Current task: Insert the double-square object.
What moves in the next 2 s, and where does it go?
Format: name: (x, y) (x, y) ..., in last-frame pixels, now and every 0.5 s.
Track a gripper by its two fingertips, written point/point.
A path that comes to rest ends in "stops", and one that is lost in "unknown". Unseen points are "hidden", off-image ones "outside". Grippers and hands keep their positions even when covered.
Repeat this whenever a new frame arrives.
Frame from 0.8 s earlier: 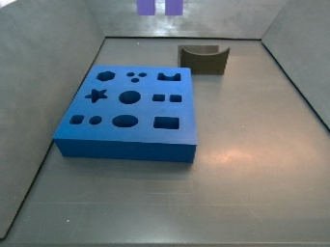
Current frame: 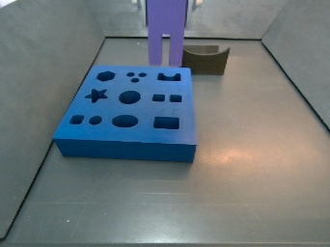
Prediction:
purple double-square peg: (166, 30) (165, 54) (165, 72) (164, 81) (164, 90)
robot gripper: (145, 25)/(187, 27) (147, 51)/(184, 53) (147, 71)/(182, 72) (147, 82)/(181, 84) (147, 93)/(179, 95)

